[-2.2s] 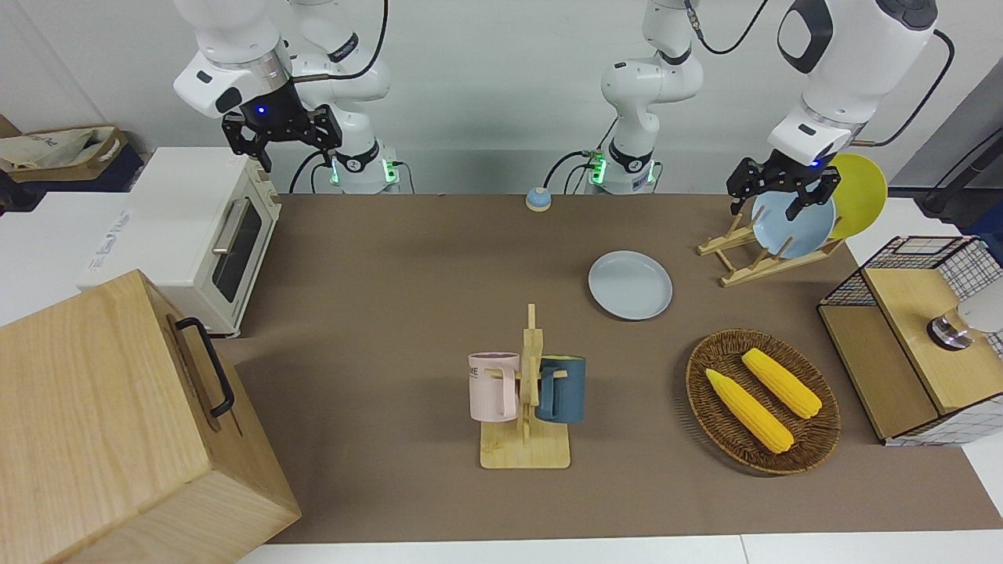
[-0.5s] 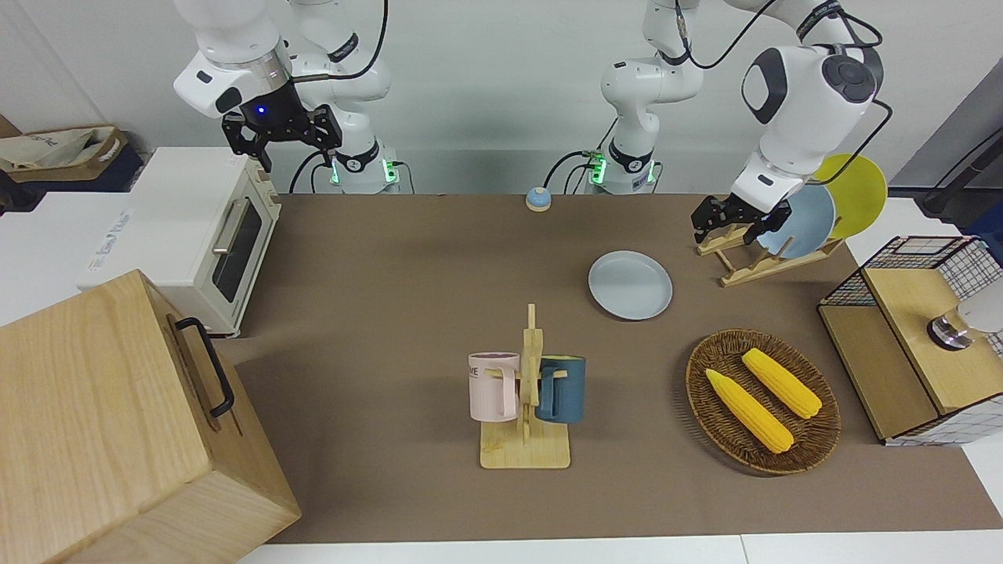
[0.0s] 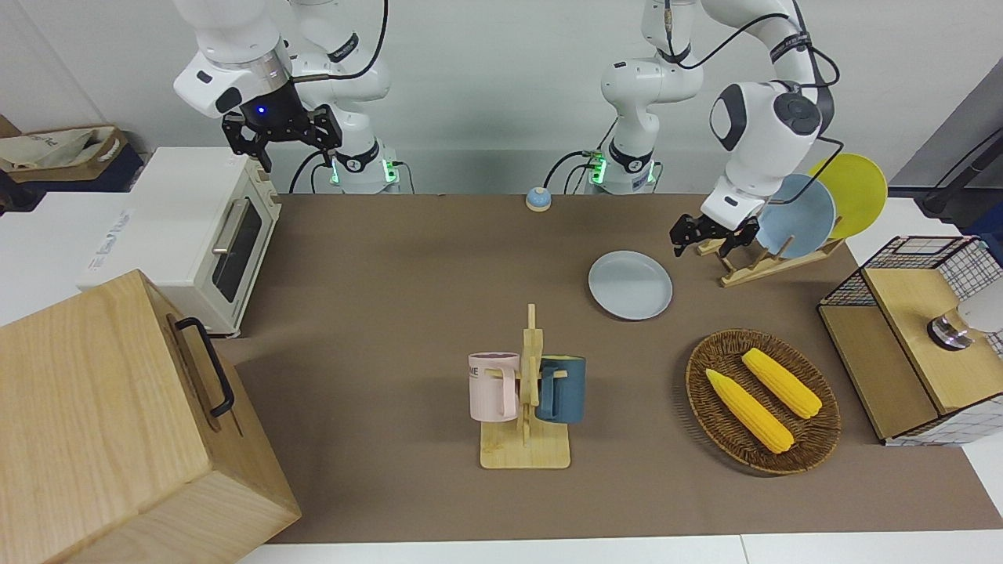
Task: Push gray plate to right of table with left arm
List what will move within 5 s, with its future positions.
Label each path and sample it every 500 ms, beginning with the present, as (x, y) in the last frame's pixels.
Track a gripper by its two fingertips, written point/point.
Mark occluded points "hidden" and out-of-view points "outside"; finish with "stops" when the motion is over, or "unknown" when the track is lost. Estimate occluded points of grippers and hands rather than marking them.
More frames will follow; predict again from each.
gray plate: (630, 285) (630, 285) (630, 285) (630, 285) (630, 284) (627, 280) (613, 280) (573, 278) (535, 277) (506, 278) (480, 279)
robot's left gripper: (681, 253)/(723, 253) (662, 264)/(701, 263) (650, 269)/(687, 268) (647, 274)/(683, 273) (660, 277)/(673, 277) (664, 278)/(666, 278) (650, 278)/(650, 278) (612, 276)/(612, 276) (570, 275)/(570, 275) (544, 275)/(545, 275) (519, 275)/(519, 275)

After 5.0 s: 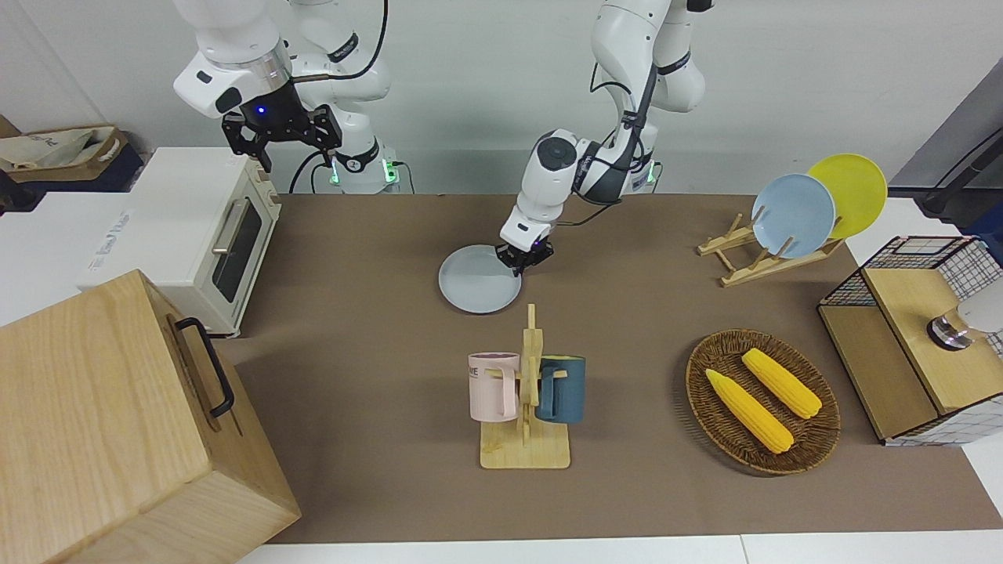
gray plate: (480, 279) (455, 279) (440, 279) (426, 280) (414, 280) stops
robot's left gripper: (519, 275)/(519, 275) (492, 274)/(493, 274) (468, 273)/(468, 272) (453, 275)/(454, 275) (453, 275)/(454, 275) (442, 275)/(468, 272) (439, 272)/(476, 267) (467, 267)/(506, 263) (509, 262)/(549, 260) (576, 254)/(618, 254) (644, 245)/(689, 248)

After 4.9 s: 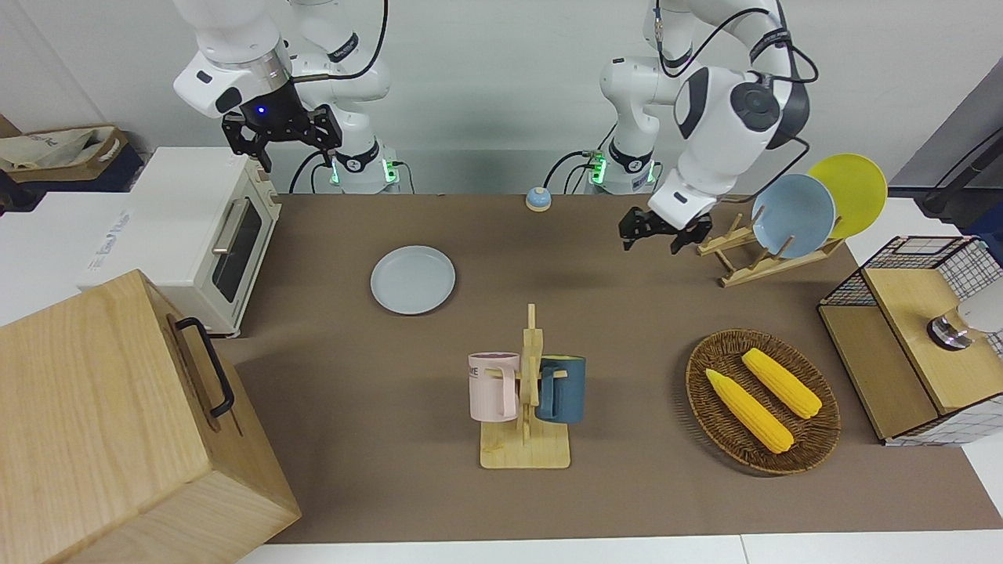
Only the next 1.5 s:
robot's left gripper: (625, 248)/(669, 250) (682, 240)/(728, 243) (724, 223)/(774, 227) (736, 210)/(788, 216)

